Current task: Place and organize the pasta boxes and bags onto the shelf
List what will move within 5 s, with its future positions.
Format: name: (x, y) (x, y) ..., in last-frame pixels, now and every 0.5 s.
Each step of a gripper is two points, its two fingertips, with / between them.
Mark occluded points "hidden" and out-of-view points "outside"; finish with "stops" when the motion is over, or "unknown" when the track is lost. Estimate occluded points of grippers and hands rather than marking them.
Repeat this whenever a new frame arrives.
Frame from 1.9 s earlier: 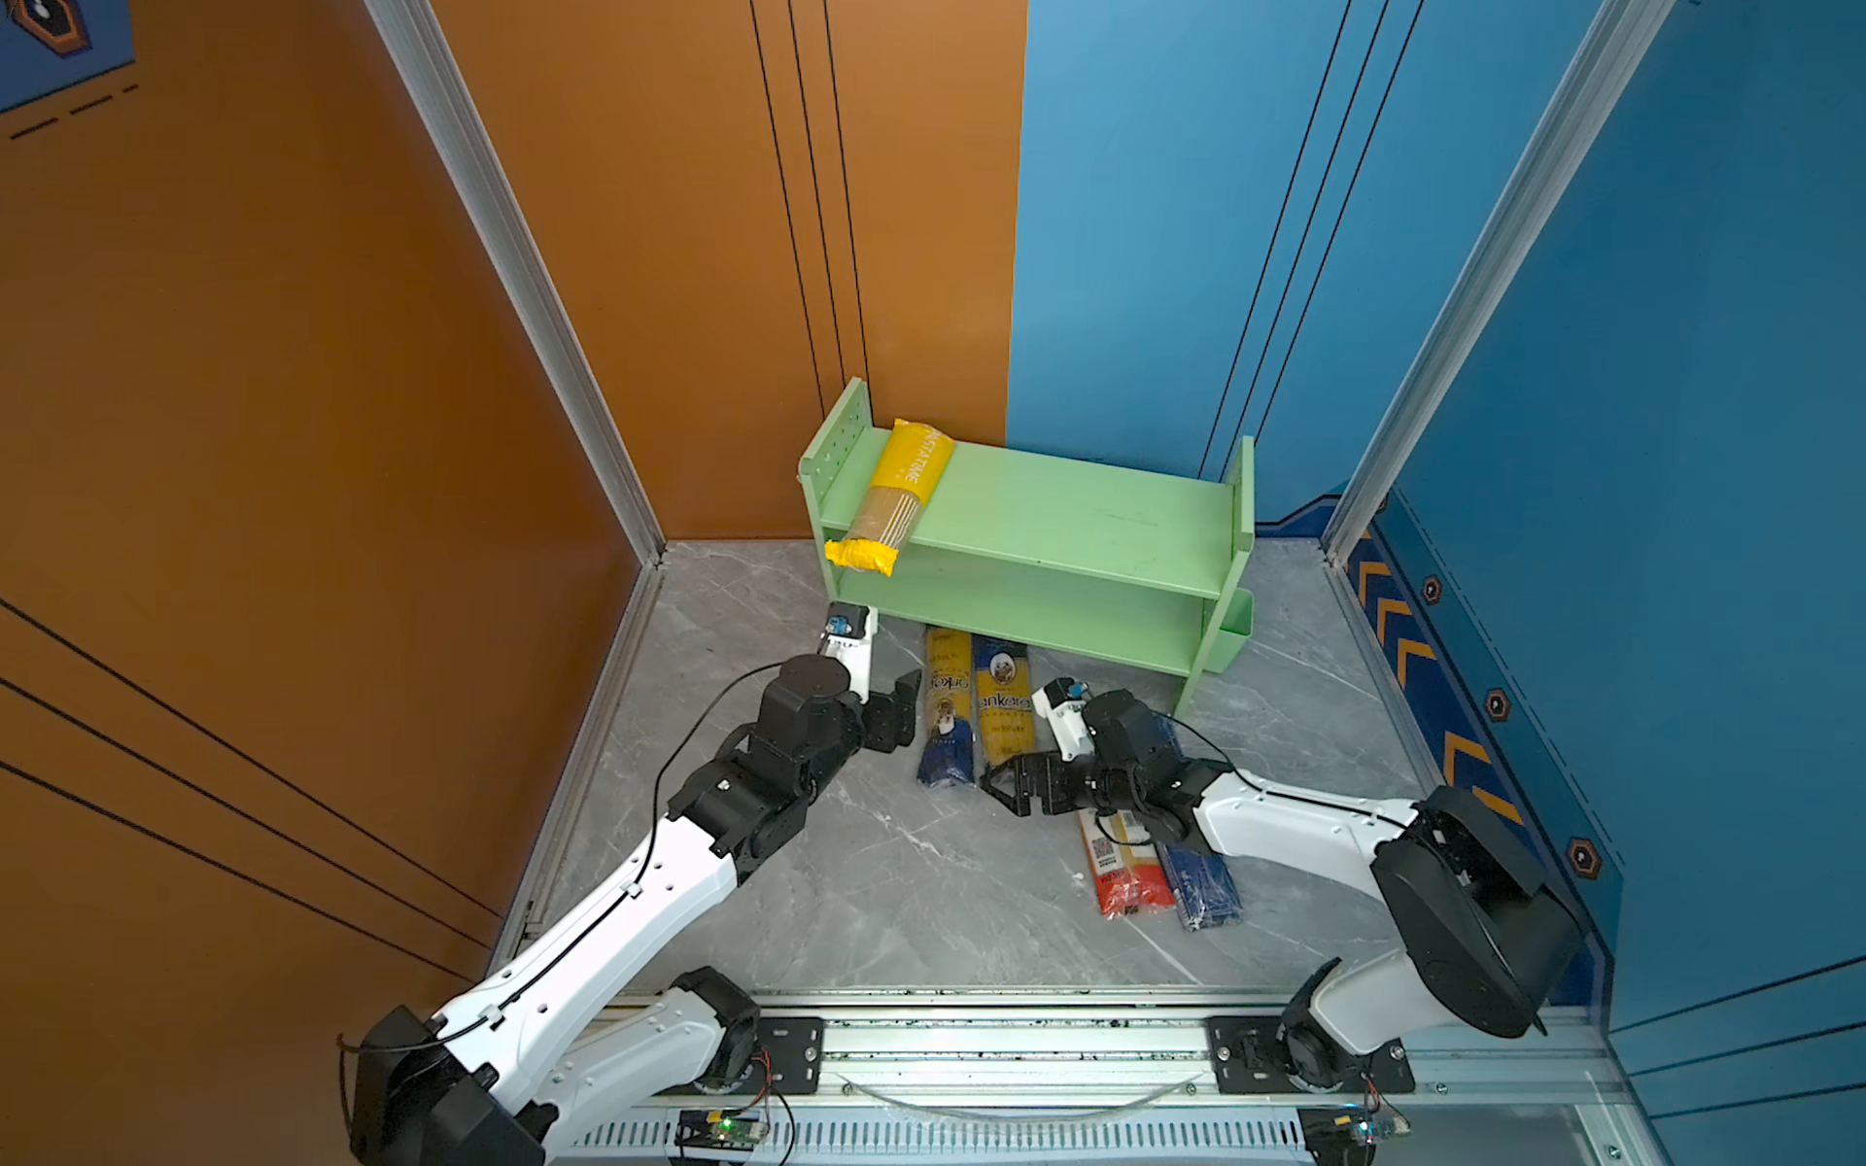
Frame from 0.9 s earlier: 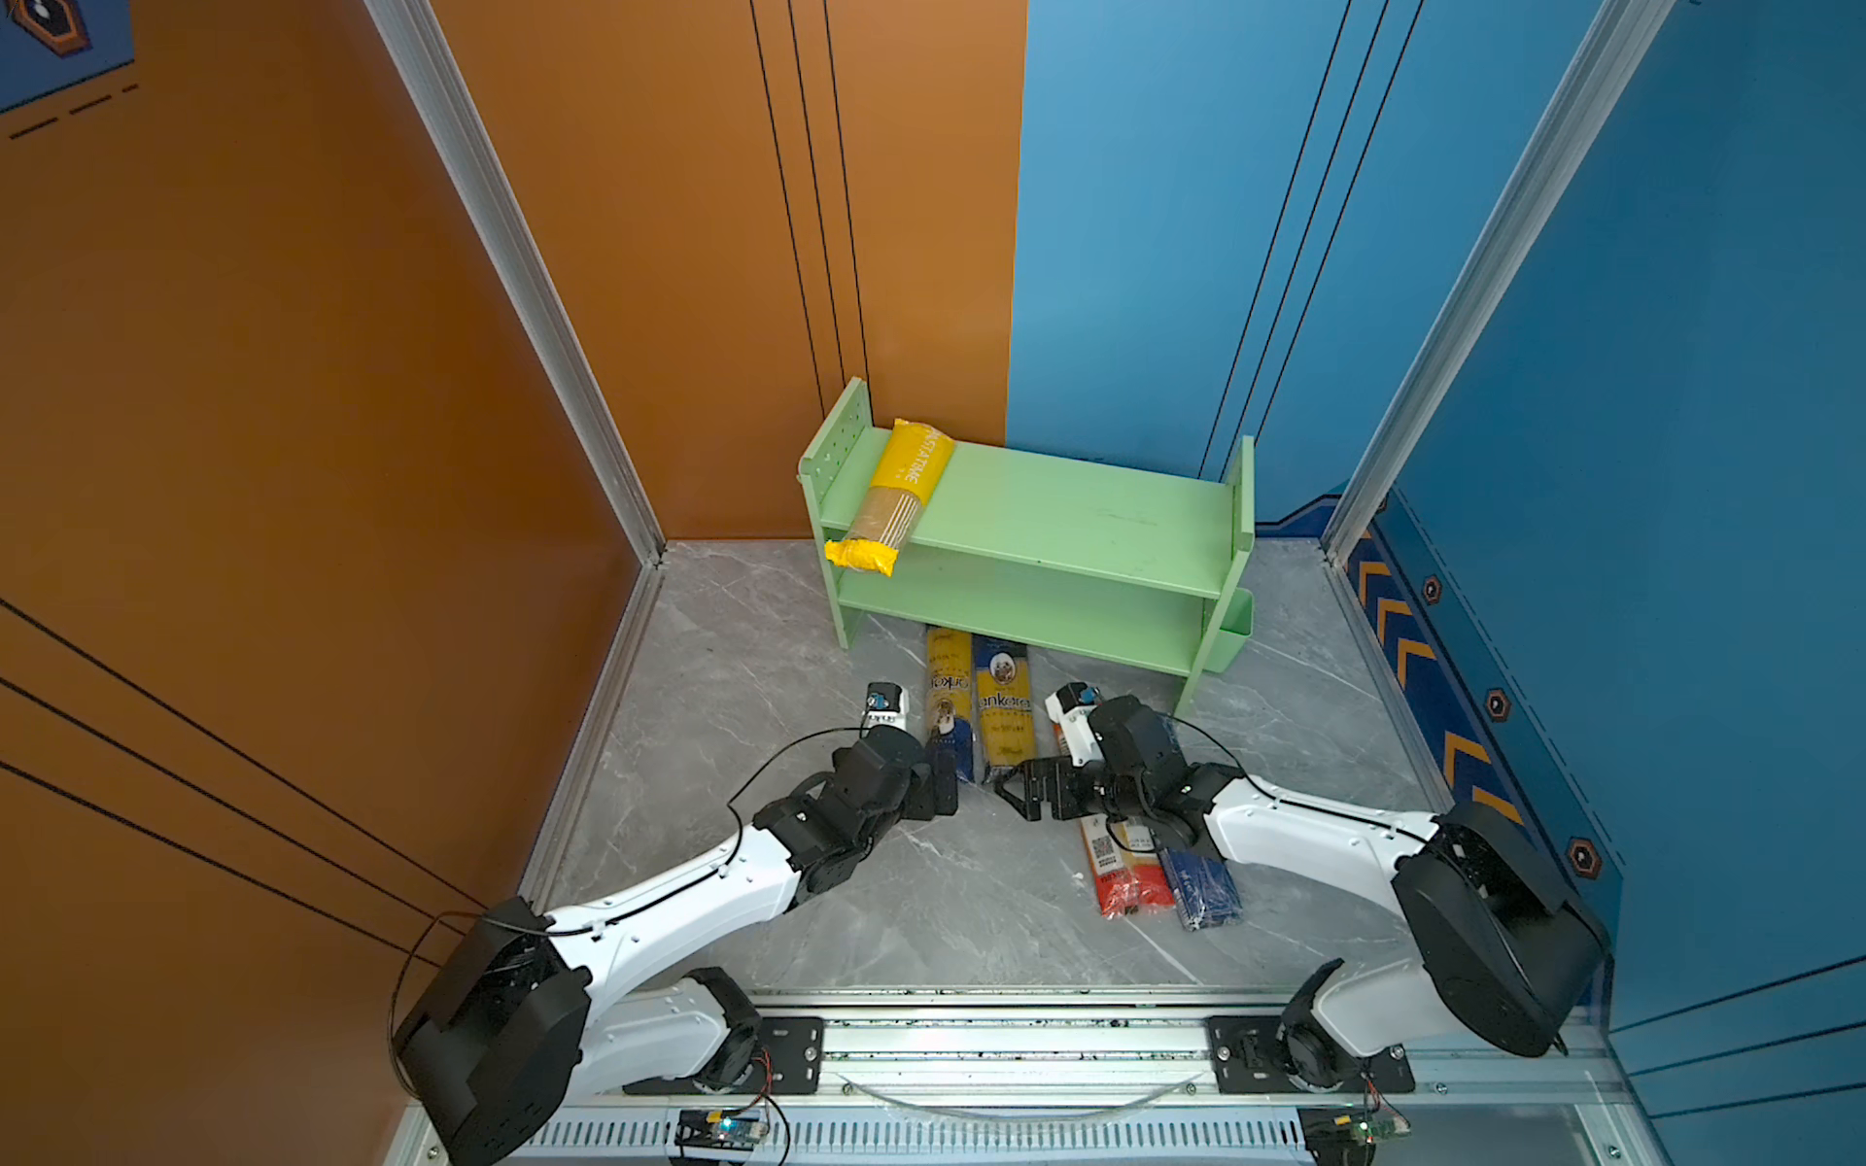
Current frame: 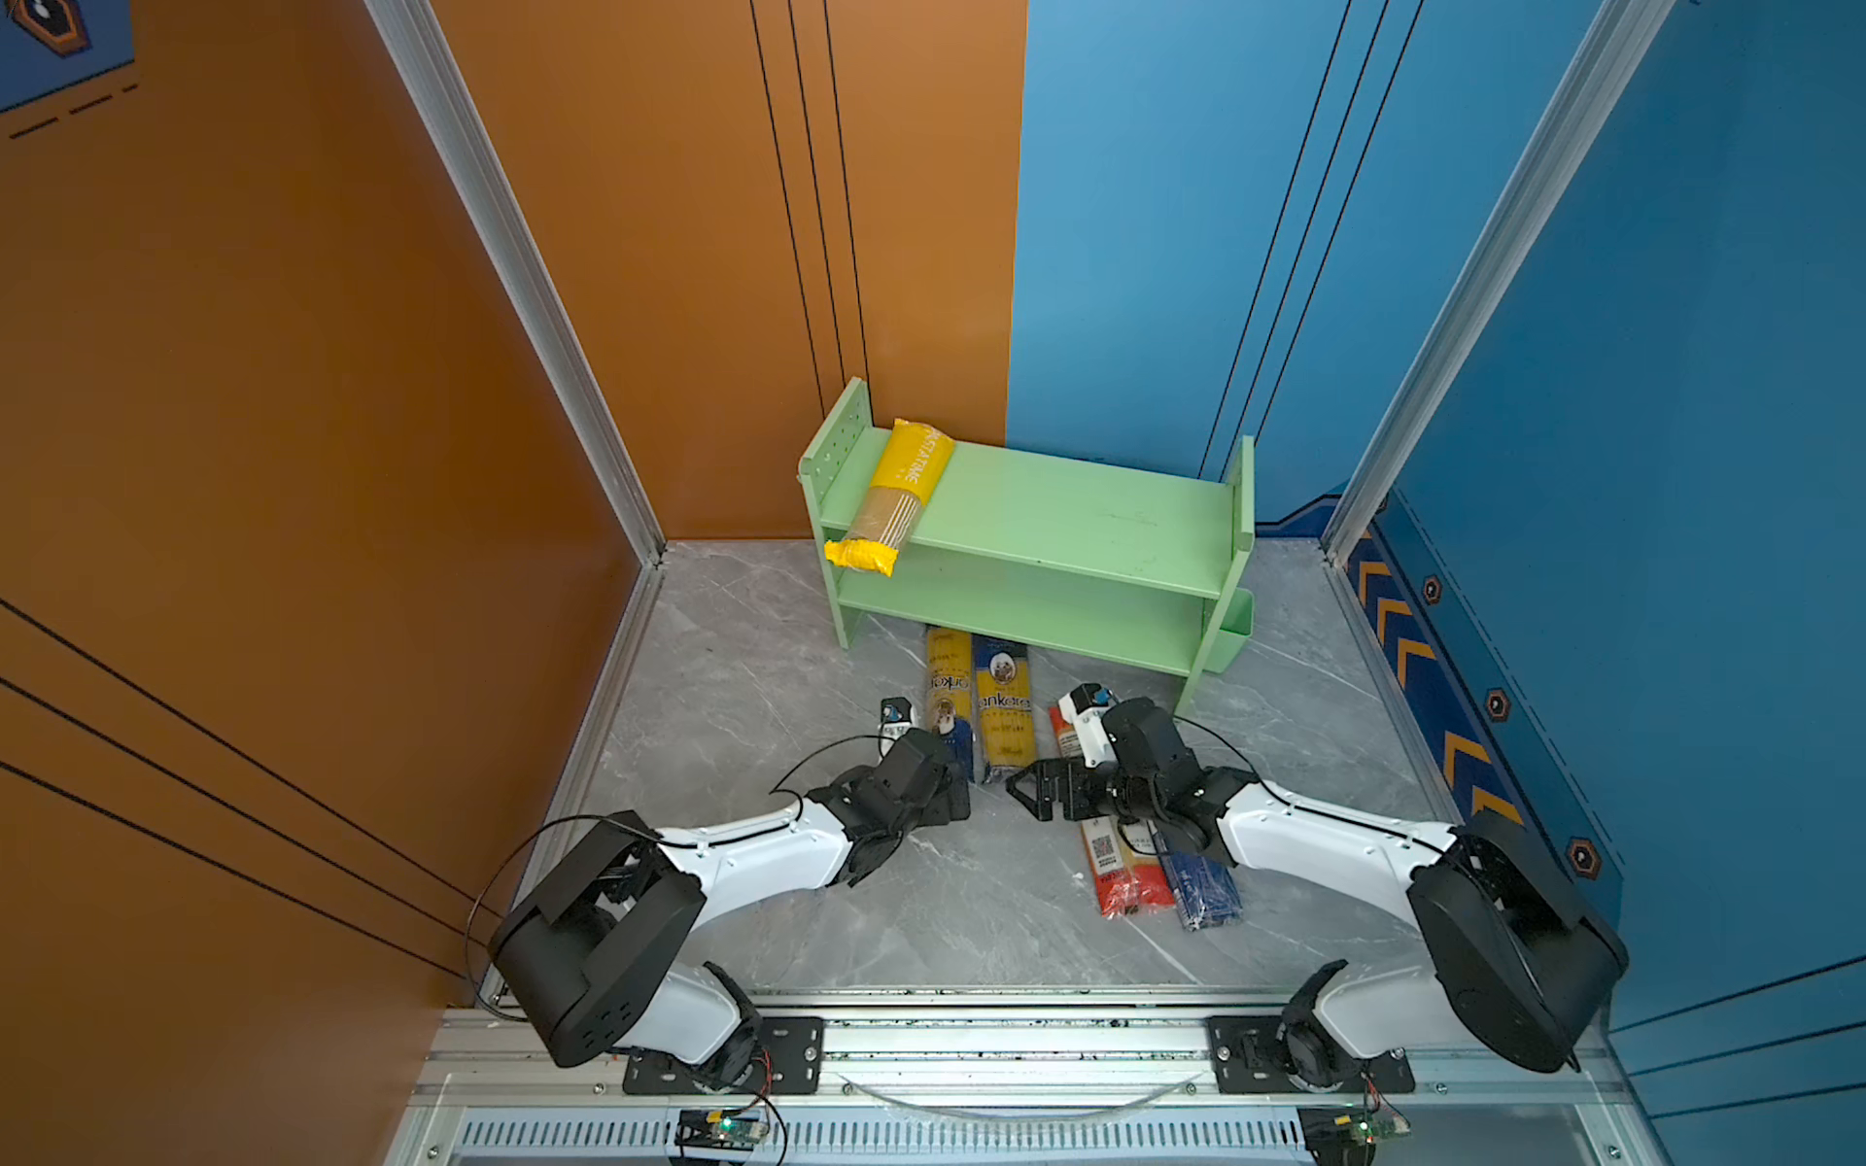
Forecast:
robot's left gripper: (891, 782)/(960, 777) (902, 778)/(971, 774) (913, 779)/(982, 777) (893, 779)/(962, 776) (872, 769)/(940, 770) (886, 764)/(953, 770) (886, 751)/(954, 757) (888, 749)/(952, 754) (896, 746)/(944, 751) (912, 744)/(933, 745) (915, 740)/(935, 742)

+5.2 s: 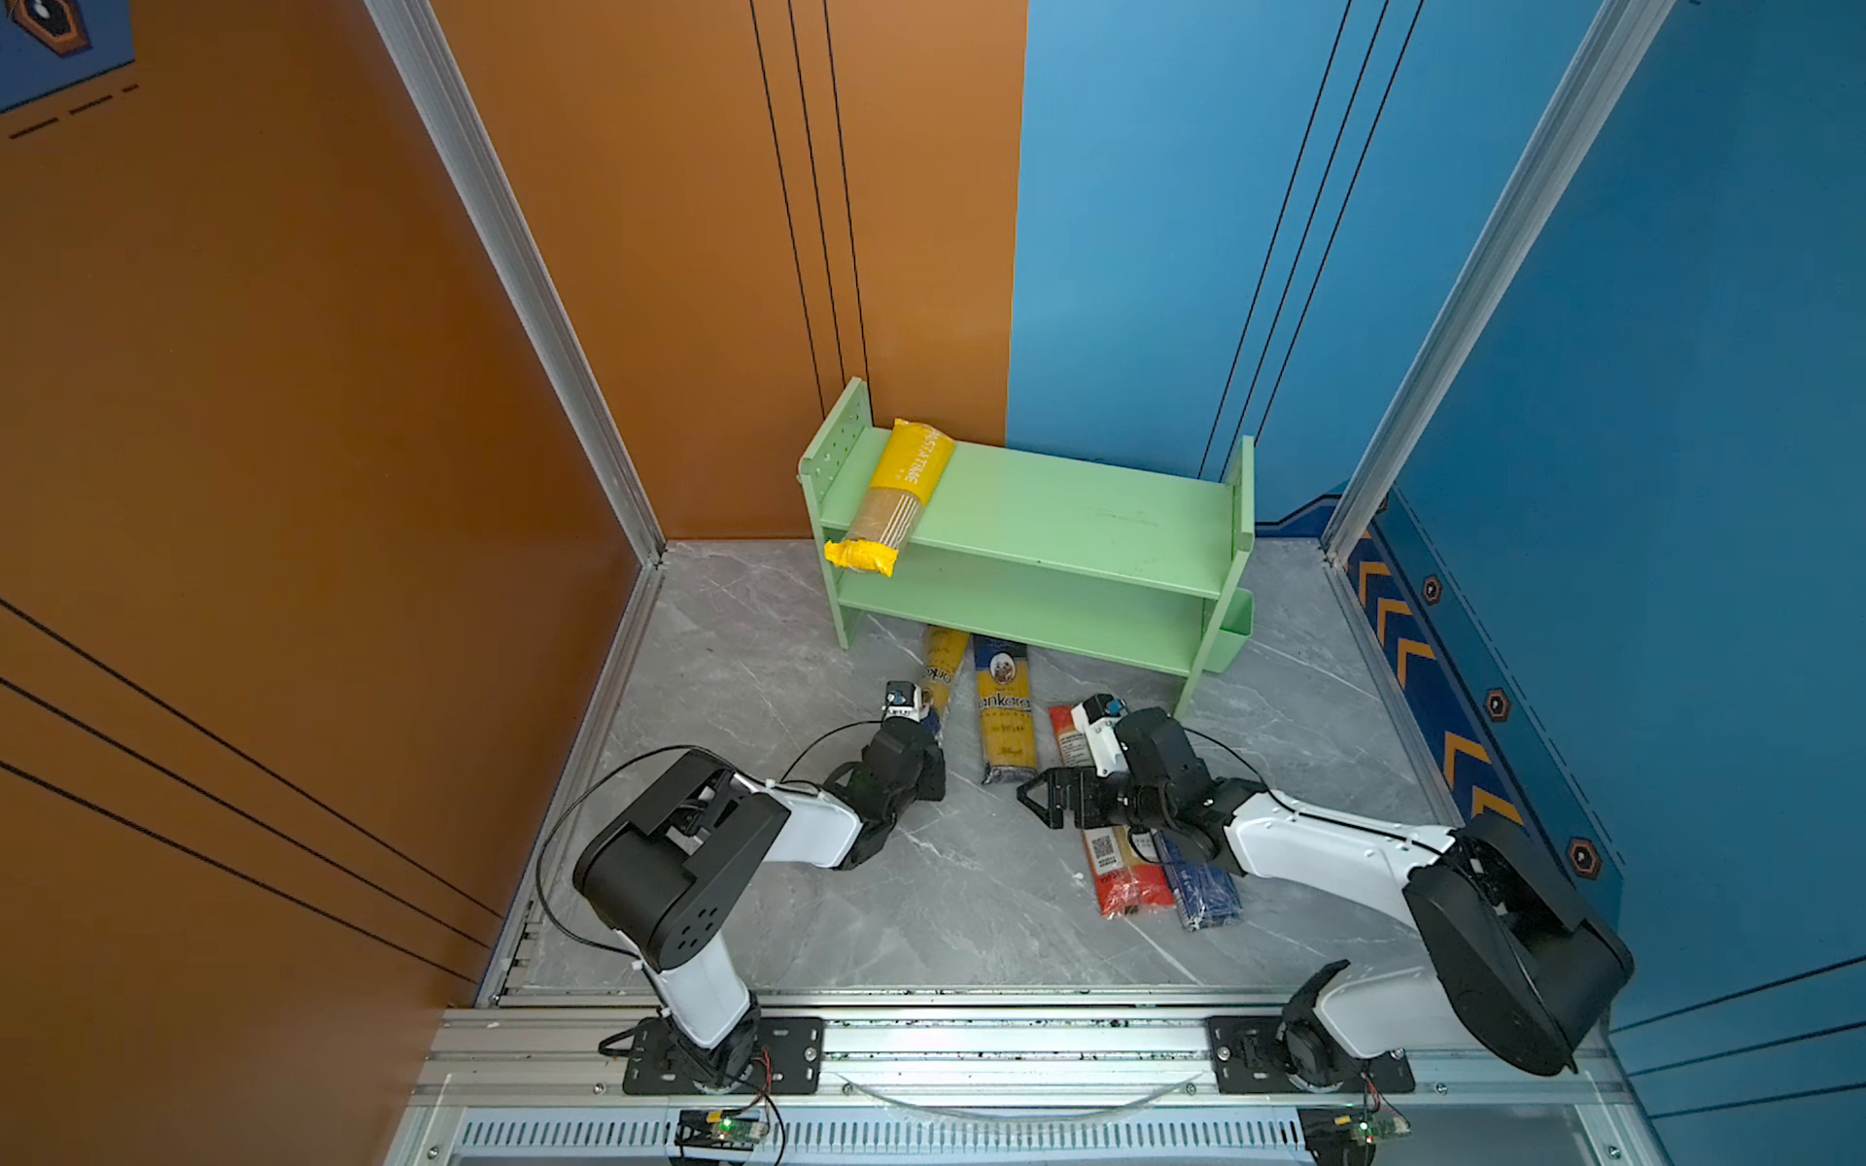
yellow and blue spaghetti bag: (933, 694) (927, 714) (910, 737) (901, 758) (895, 767) (900, 750) (915, 726) (932, 701) (957, 656) (987, 598) (1014, 546)
robot's left gripper: (916, 749)/(935, 750) (906, 775)/(926, 776) (885, 793)/(907, 794) (873, 810)/(896, 811) (866, 816)/(890, 817) (867, 802)/(891, 805) (871, 785)/(895, 788) (879, 771)/(904, 776) (891, 735)/(917, 745) (918, 691)/(945, 702) (956, 623)/(983, 634)

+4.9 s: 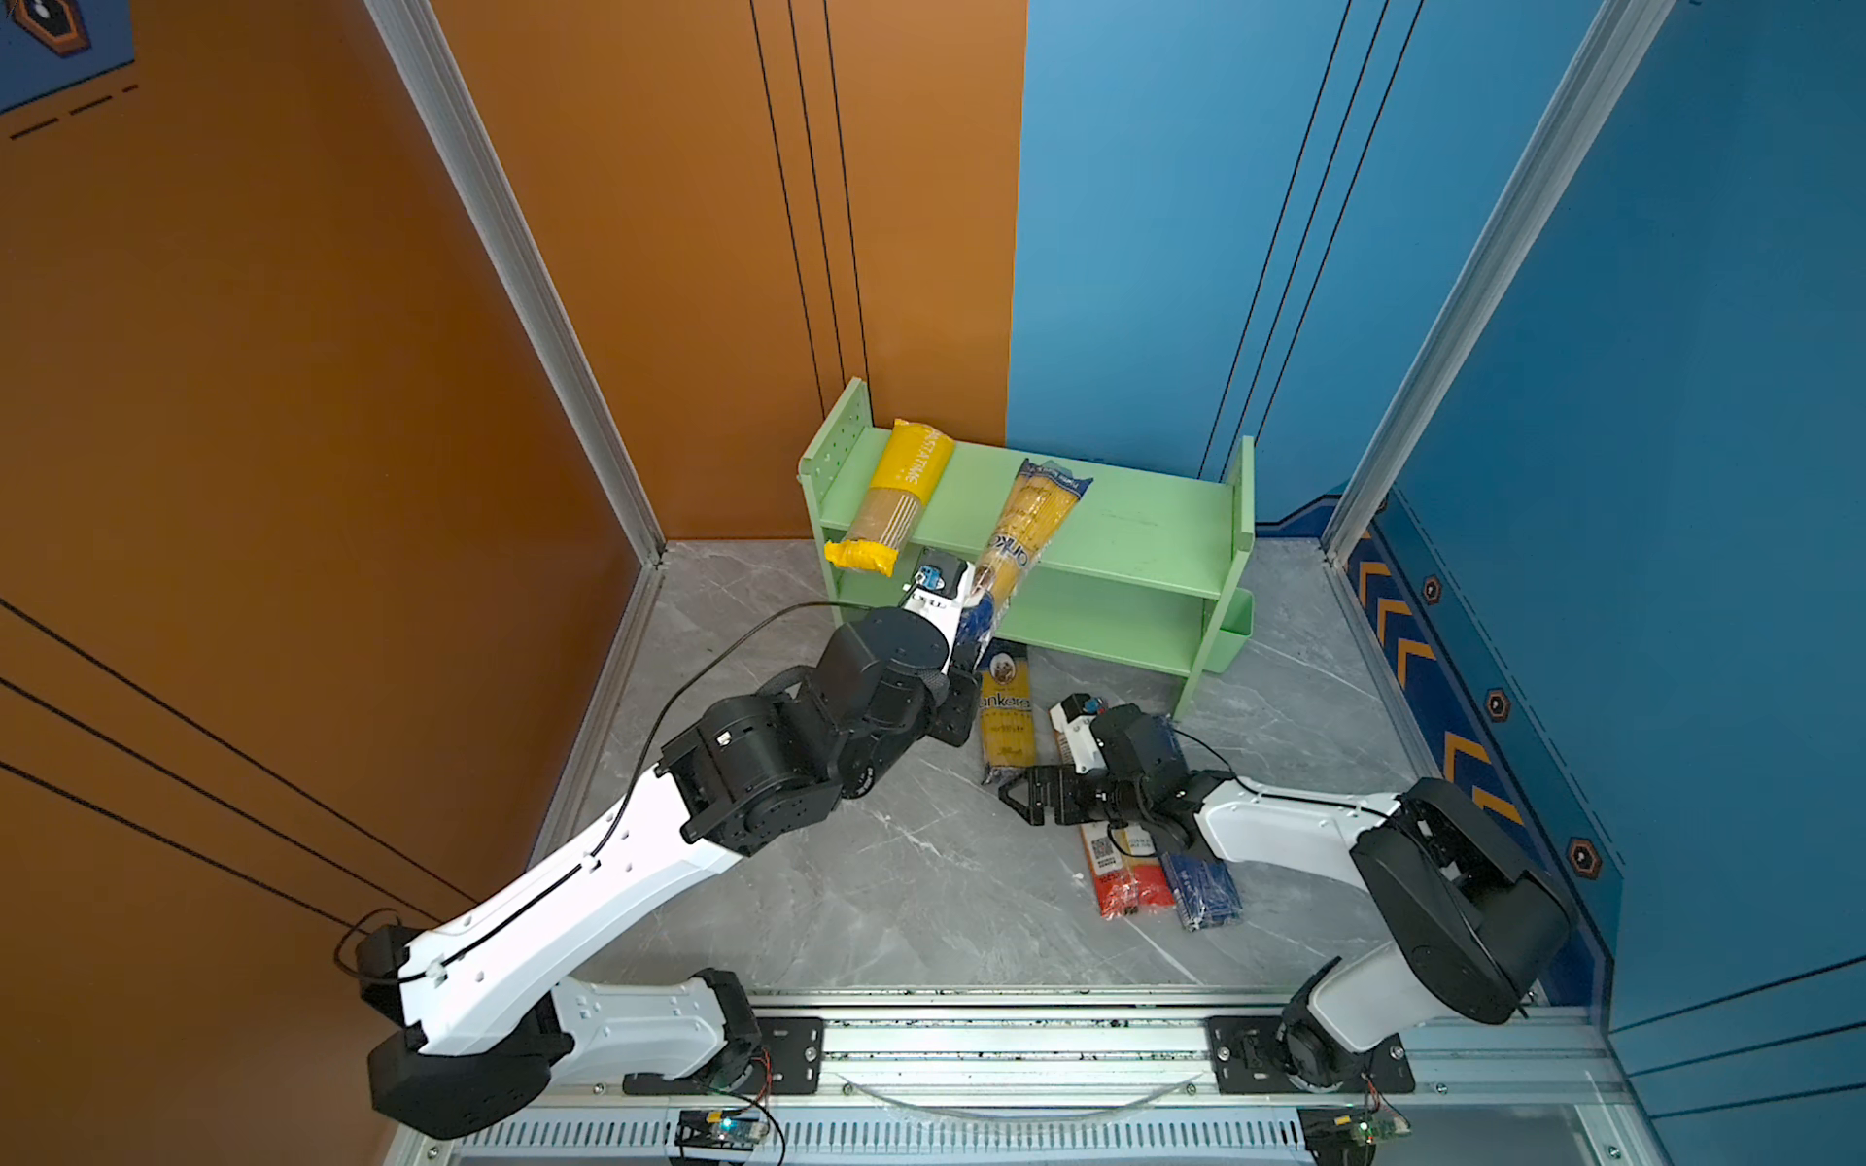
yellow and blue spaghetti bag: (1012, 551) (1021, 525) (1030, 499) (1033, 478) (1026, 480) (1025, 492) (1021, 501) stops
robot's left gripper: (950, 636)/(977, 647) (982, 584)/(1009, 593) (977, 549)/(1003, 554) (1003, 536)/(1028, 541) (997, 537)/(1021, 541) (996, 542)/(1020, 546) (995, 548)/(1019, 552) (997, 547)/(1021, 549) (991, 539)/(1025, 543) (978, 518)/(1022, 522) (939, 527)/(990, 530)

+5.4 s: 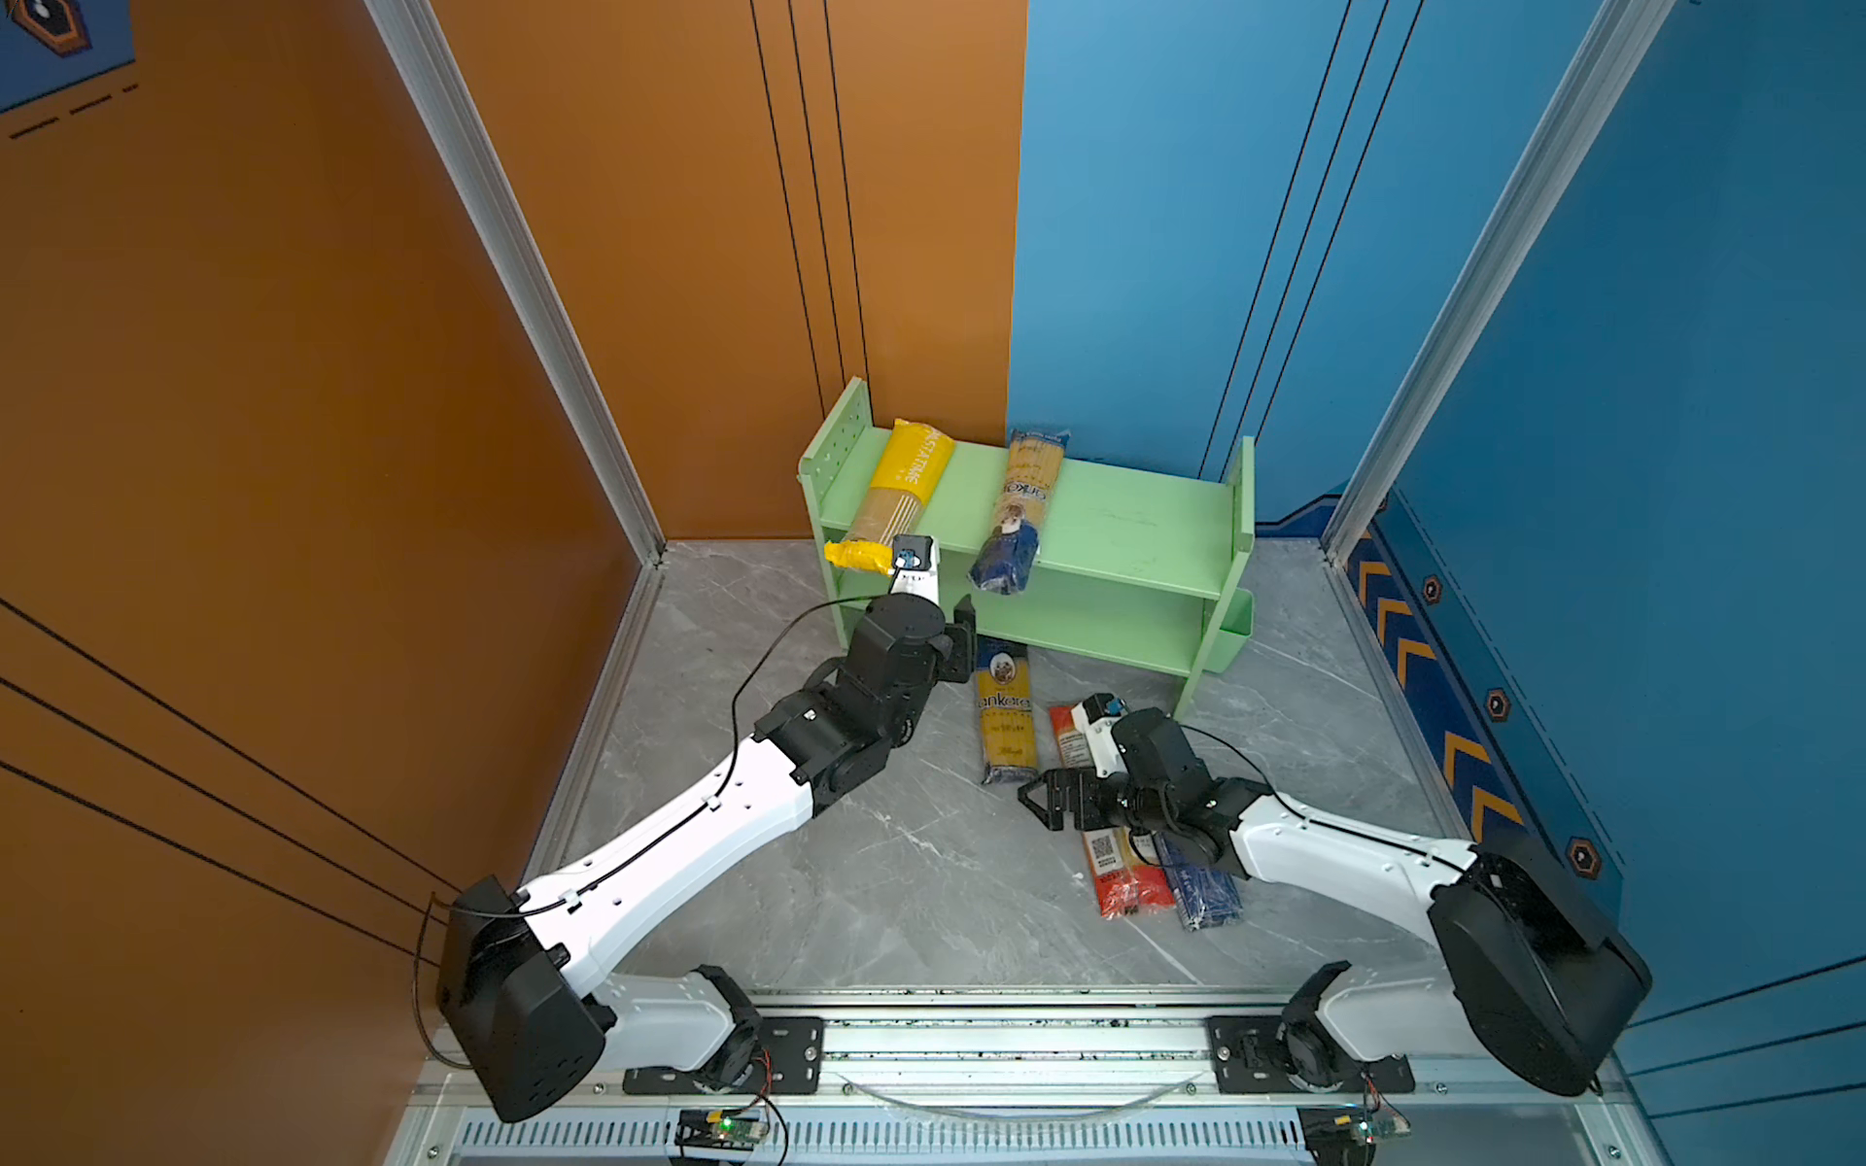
robot's left gripper: (916, 596)/(969, 602) (901, 708)/(954, 715) (914, 741)/(967, 746) (921, 752)/(979, 757) (918, 756)/(988, 760) (899, 773)/(968, 775) (878, 779)/(948, 778) (870, 781)/(940, 779) (857, 784)/(927, 779) (859, 779)/(930, 782) (900, 759)/(969, 772)
robot's right gripper: (1023, 794)/(1079, 788) (1046, 789)/(1107, 783) (1083, 779)/(1154, 776) (1084, 778)/(1157, 775) (1059, 772)/(1132, 767) (1057, 770)/(1129, 765) (1048, 763)/(1119, 758) (1031, 765)/(1101, 756) (1001, 770)/(1071, 756) (1011, 762)/(1083, 744) (1055, 763)/(1128, 749)

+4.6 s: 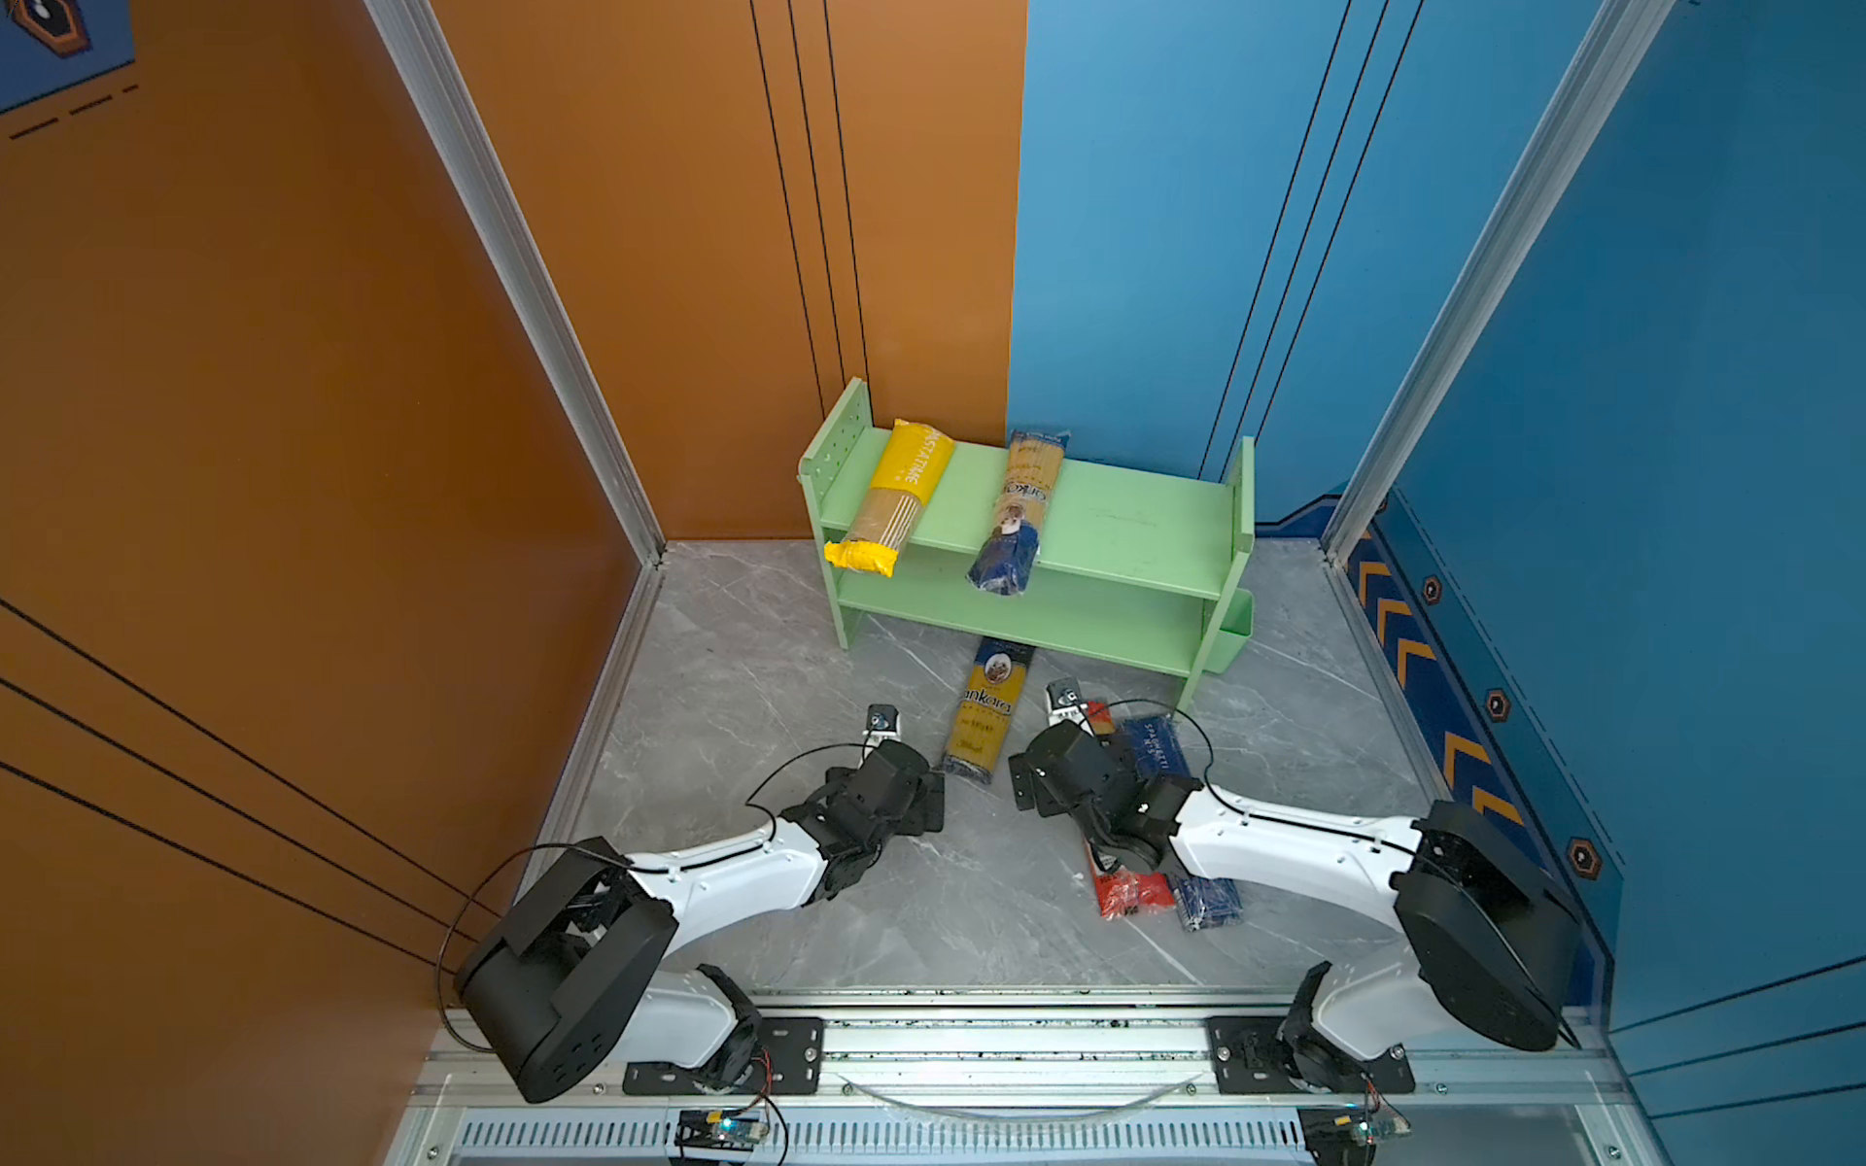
robot's left gripper: (863, 777)/(933, 781) (908, 758)/(976, 772) (933, 756)/(999, 772) (944, 753)/(1009, 768) (949, 746)/(1013, 761) (949, 743)/(1013, 757) (949, 740)/(1013, 753) (949, 740)/(1011, 753) (958, 742)/(1003, 751) stops
robot's right gripper: (1020, 757)/(1093, 741) (1063, 763)/(1136, 751) (1086, 766)/(1161, 759) (1097, 769)/(1172, 764) (1103, 769)/(1178, 767) stops

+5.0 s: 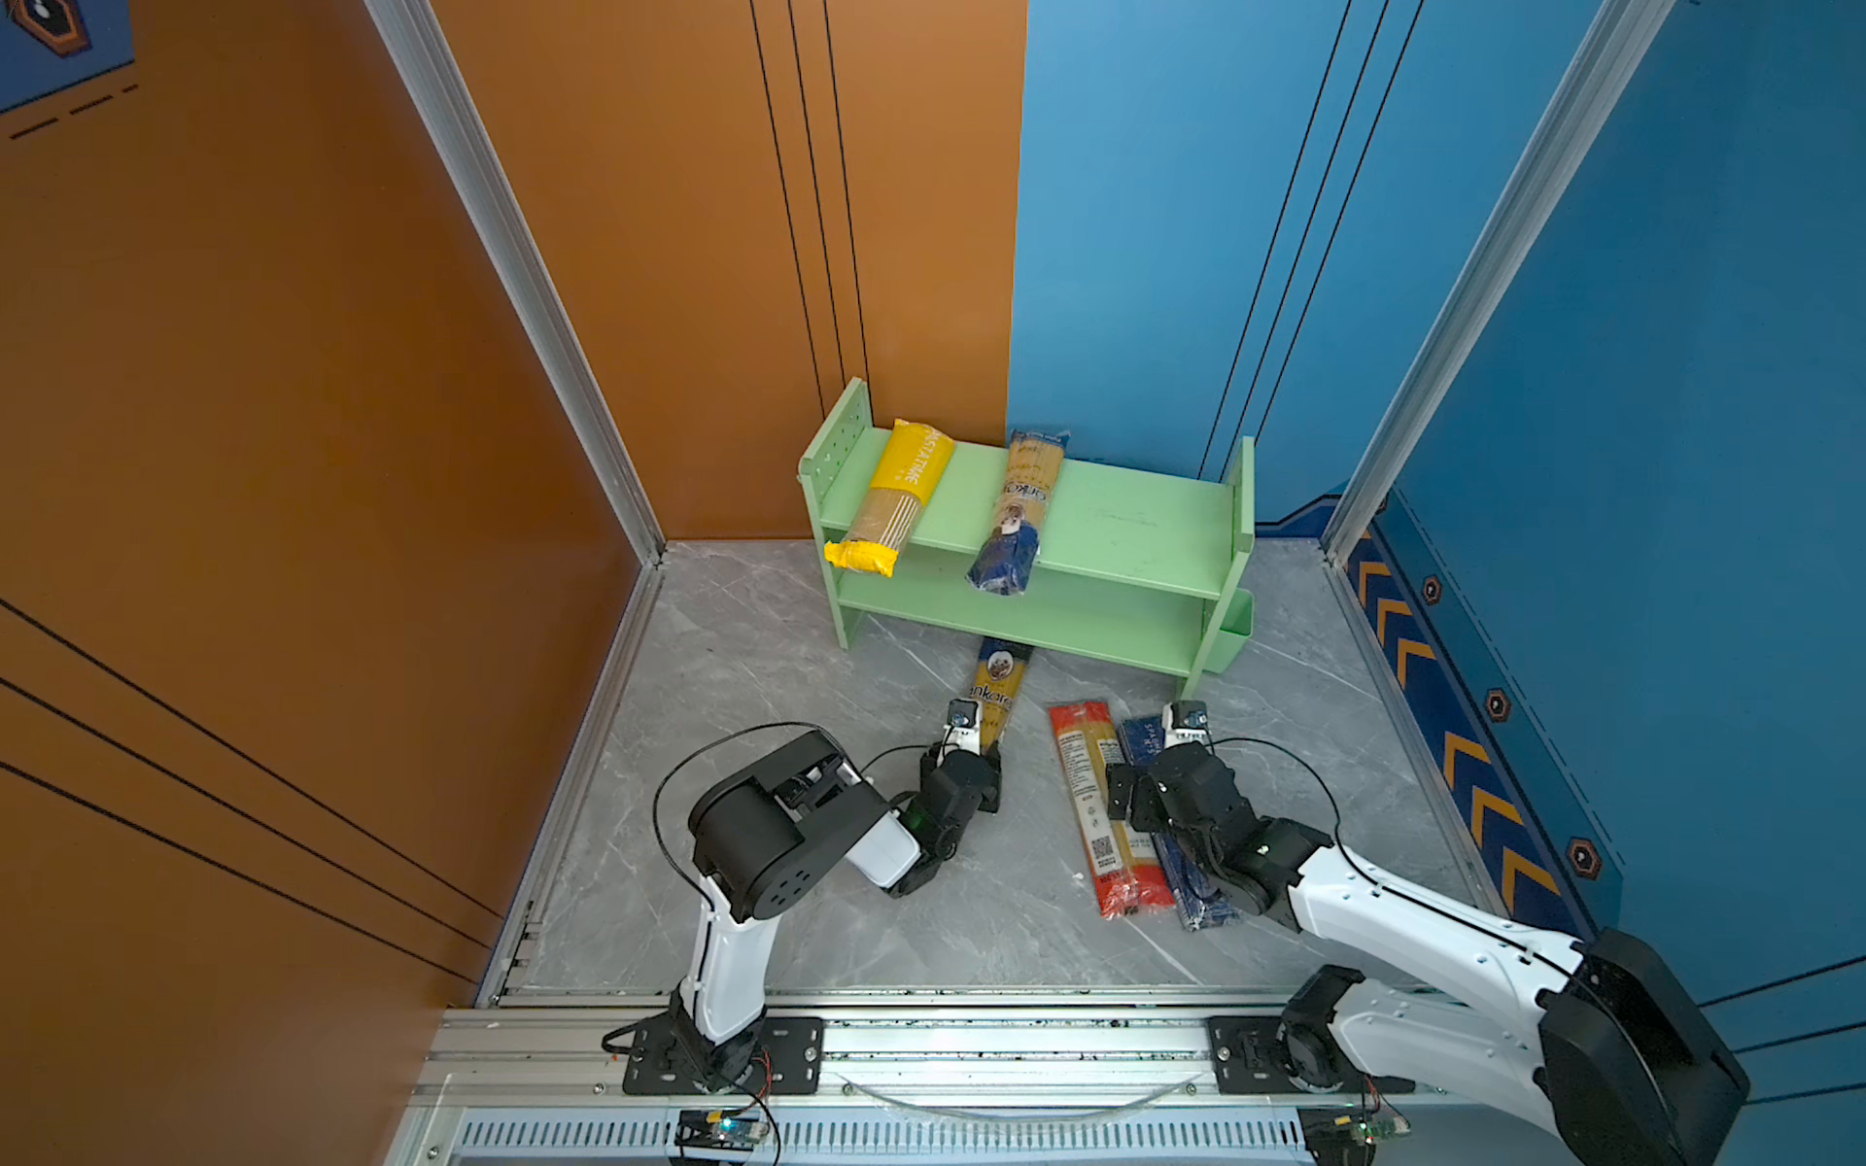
yellow and blue spaghetti bag: (988, 705) (988, 707) (986, 714) (971, 729) (957, 743) (947, 739) (944, 724) (942, 727) (955, 730) (991, 728) (1021, 723)
robot's left gripper: (965, 742)/(997, 747) (960, 751)/(990, 757) (959, 769)/(988, 776) (938, 779)/(968, 787) (920, 785)/(951, 794) (911, 779)/(942, 788) (904, 756)/(937, 766) (899, 758)/(932, 769) (905, 767)/(939, 781) (936, 766)/(970, 784) (967, 746)/(1002, 766)

